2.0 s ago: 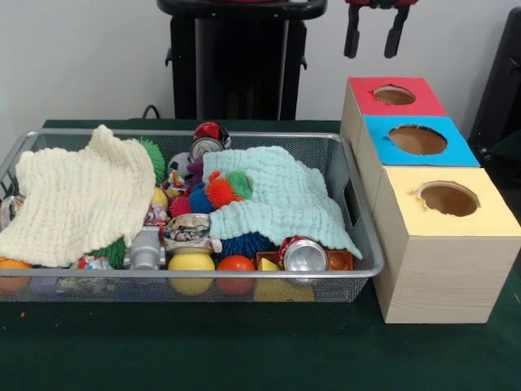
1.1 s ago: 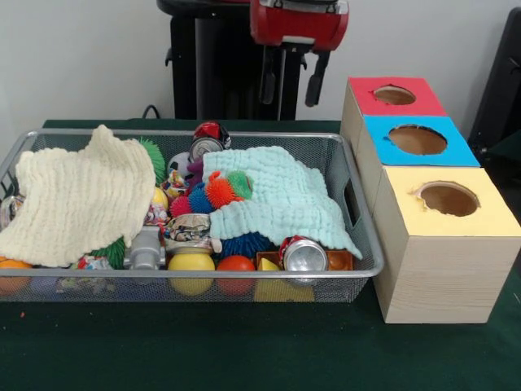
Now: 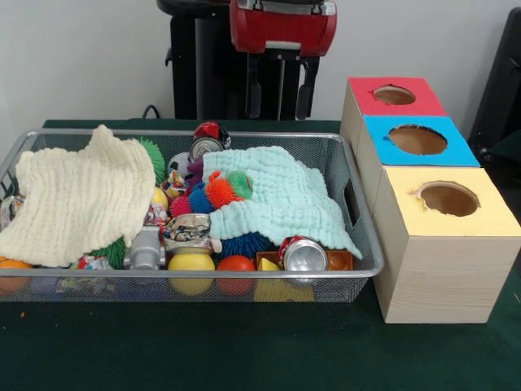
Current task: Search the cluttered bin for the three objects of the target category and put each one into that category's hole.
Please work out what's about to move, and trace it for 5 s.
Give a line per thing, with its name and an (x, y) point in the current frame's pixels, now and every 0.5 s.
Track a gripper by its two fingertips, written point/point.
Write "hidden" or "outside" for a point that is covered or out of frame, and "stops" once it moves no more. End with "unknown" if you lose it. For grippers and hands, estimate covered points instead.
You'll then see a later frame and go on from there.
gripper: (293, 118)/(256, 117) (298, 108)/(259, 107) (287, 123)/(249, 122) (292, 169)/(257, 170) (294, 193)/(261, 195) (302, 207)/(272, 210) (304, 207)/(276, 211) (291, 225)/(265, 229) (289, 237)/(263, 241) (270, 248)/(270, 248) (270, 247)/(270, 247)

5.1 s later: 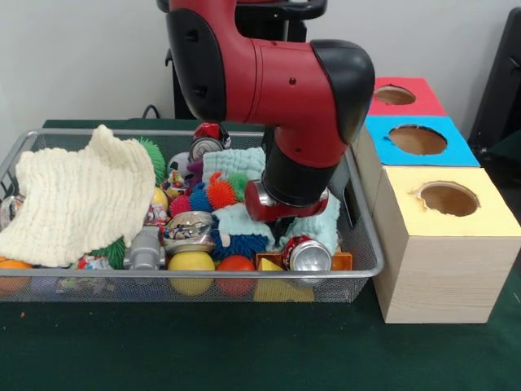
mint green cloth: (275, 201) (264, 189) (220, 146) (220, 130) (231, 128) (218, 148) (212, 167) (208, 185) stops
multicolored spiky caterpillar toy: (213, 195) (207, 194) (180, 188) (174, 187) stops
gripper: (270, 247)/(270, 247) (246, 181)/(246, 181) (198, 80)/(198, 80) (213, 42)/(213, 42) (219, 40)/(219, 40) (207, 70)/(207, 70) (196, 95)/(176, 95) (193, 100)/(159, 100) (225, 110)/(190, 112) (278, 144)/(244, 148) (334, 181)/(302, 188)

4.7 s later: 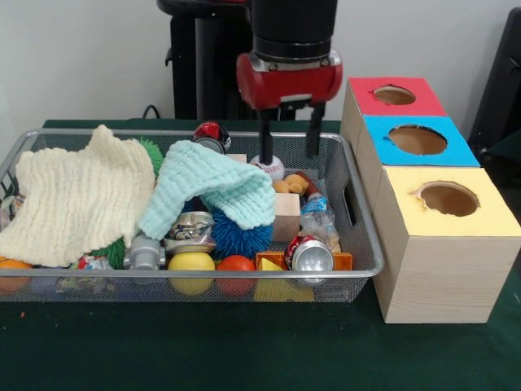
crushed clear plastic bottle: (318, 221) (318, 221) (318, 221) (318, 221) (318, 221) (318, 221) (318, 219) (317, 218) (313, 217) (308, 218) (308, 219)
gripper: (308, 163)/(276, 168) (345, 191)/(315, 199) (360, 201)/(332, 210) (362, 204)/(335, 213) (355, 205)/(330, 213) (340, 204)/(315, 211) (322, 216)/(298, 222) (321, 221)/(297, 228) (319, 222)/(295, 229) (311, 227)/(297, 231) (310, 227)/(298, 231)

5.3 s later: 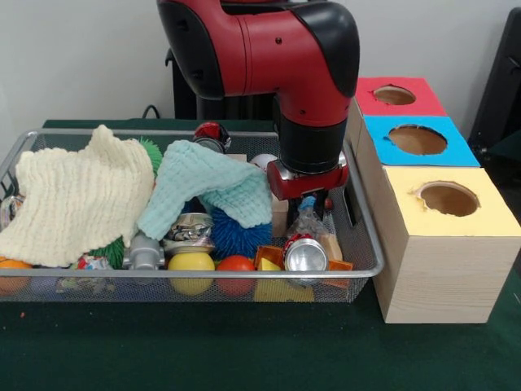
crushed clear plastic bottle: (308, 219) (306, 199) (308, 167) (335, 149) (416, 132) (467, 110) (458, 116) (456, 125) (463, 136) (466, 142) (464, 143)
gripper: (310, 227)/(298, 231) (308, 202)/(295, 206) (305, 168)/(290, 172) (332, 153)/(317, 157) (428, 134)/(416, 138) (469, 113)/(460, 116) (453, 123)/(445, 125) (455, 128)/(448, 130) (464, 141)/(456, 142) (466, 146)/(456, 147) (465, 147)/(456, 148)

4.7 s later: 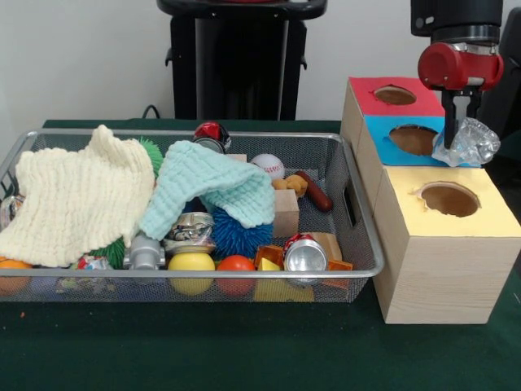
crushed clear plastic bottle: (466, 143) (462, 143) (424, 141) (410, 136) (420, 134) (452, 134) (462, 134) (462, 130) (453, 128) stops
gripper: (466, 147)/(456, 148) (460, 147)/(450, 148) (418, 147)/(406, 147) (407, 138)/(395, 139) (419, 137)/(406, 138) (452, 136)/(439, 138) (461, 137)/(449, 139) (461, 134)/(450, 135) (450, 131)/(439, 132) (447, 129)/(436, 130) (451, 130)/(441, 131)

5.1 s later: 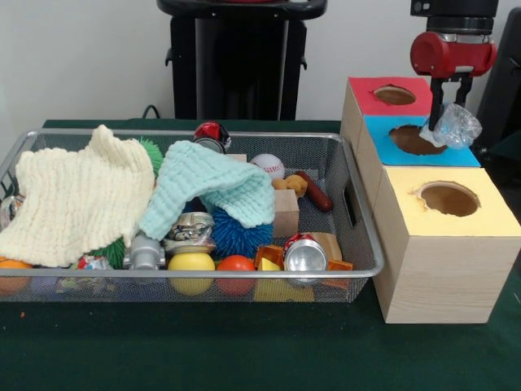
crushed clear plastic bottle: (452, 127) (438, 127) (425, 126) (438, 129) (444, 135) (436, 139) (434, 141) (433, 141) (426, 139) (420, 137) (418, 136)
gripper: (451, 130)/(440, 131) (438, 130)/(428, 131) (424, 128)/(415, 129) (444, 132)/(435, 132) (446, 140)/(437, 140) (438, 144)/(429, 144) (429, 149)/(420, 149) (427, 149)/(418, 149) (410, 154)/(391, 155) stops

